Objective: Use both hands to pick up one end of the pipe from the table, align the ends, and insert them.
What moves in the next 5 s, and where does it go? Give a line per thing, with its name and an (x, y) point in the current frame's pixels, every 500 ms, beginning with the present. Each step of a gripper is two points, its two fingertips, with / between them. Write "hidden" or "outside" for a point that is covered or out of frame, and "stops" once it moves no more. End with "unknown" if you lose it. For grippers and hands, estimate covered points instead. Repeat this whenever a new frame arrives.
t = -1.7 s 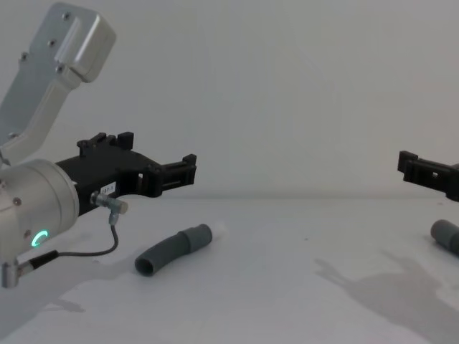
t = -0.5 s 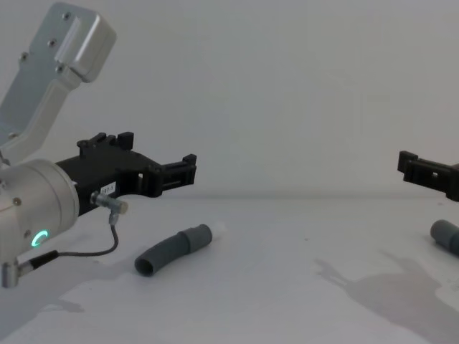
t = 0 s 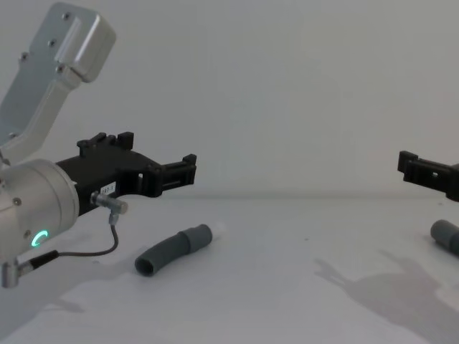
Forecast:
left gripper: (192, 166)/(128, 140) (192, 177)/(131, 151) (191, 187)/(134, 162) (190, 198)/(138, 173) (182, 208)/(133, 185) (178, 217)/(131, 194) (186, 220)/(141, 197) (193, 231)/(150, 207) (197, 242)/(156, 218) (197, 244)/(163, 223) (197, 245)/(169, 229)

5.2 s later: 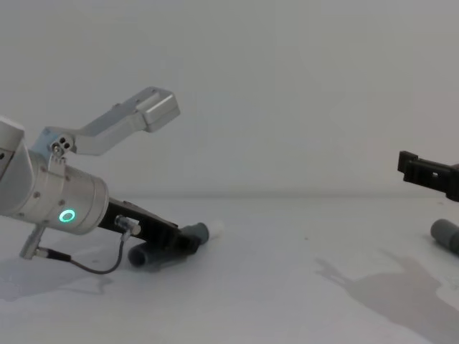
right gripper: (402, 161)/(458, 143) (402, 161)/(458, 143) (400, 158)/(458, 141) (394, 127)/(455, 113) (394, 126)/(449, 115) (410, 158)/(458, 145) (427, 194)/(458, 179) (428, 204)/(458, 189) (433, 219)/(458, 203) (438, 233)/(458, 216) (439, 246)/(458, 229)

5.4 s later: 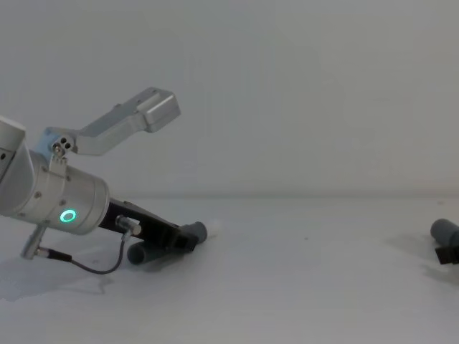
gray hose with white connector: (173, 241) (173, 241) (173, 241) (173, 241) (173, 241) (183, 231) (195, 217) (206, 198) (215, 183) (233, 169) (254, 160)
gray hose with open socket: (452, 239) (451, 241) (447, 244) (446, 244) (446, 244) (443, 223) (441, 193) (444, 167) (449, 156) (453, 164) (453, 167)
left gripper: (194, 244)/(176, 233) (194, 244)/(176, 233) (194, 244)/(176, 233) (194, 244)/(176, 233) (194, 244)/(176, 233) (204, 235)/(187, 223) (216, 222)/(200, 209) (227, 204)/(212, 189) (237, 190)/(224, 173) (254, 177)/(244, 157) (273, 170)/(265, 148)
right gripper: (438, 256)/(458, 238) (444, 255)/(458, 240) (450, 251)/(458, 240) (451, 252)/(458, 241) (451, 252)/(458, 241) (447, 231)/(458, 221) (446, 202)/(458, 192) (454, 181)/(458, 167) outside outside outside

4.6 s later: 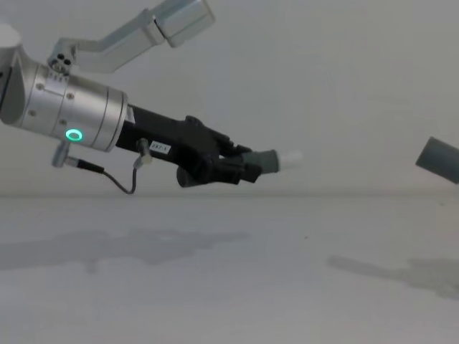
gray hose with white connector: (237, 166) (258, 158) (273, 159) (283, 161) (291, 162) (299, 162) (306, 162) (311, 161) (316, 162) (319, 163) (325, 166)
gray hose with open socket: (453, 166) (453, 168) (452, 174) (452, 183) (452, 190) (451, 192) (449, 192) (447, 190) (445, 187) (443, 183) (444, 181)
left gripper: (258, 174)/(248, 154) (276, 168)/(270, 147) (289, 170)/(285, 148) (299, 172)/(296, 149) (307, 174)/(304, 150) (315, 175)/(312, 150) (322, 175)/(319, 150) (327, 174)/(325, 150) (331, 174)/(329, 150) (334, 176)/(332, 152) (339, 179)/(337, 155)

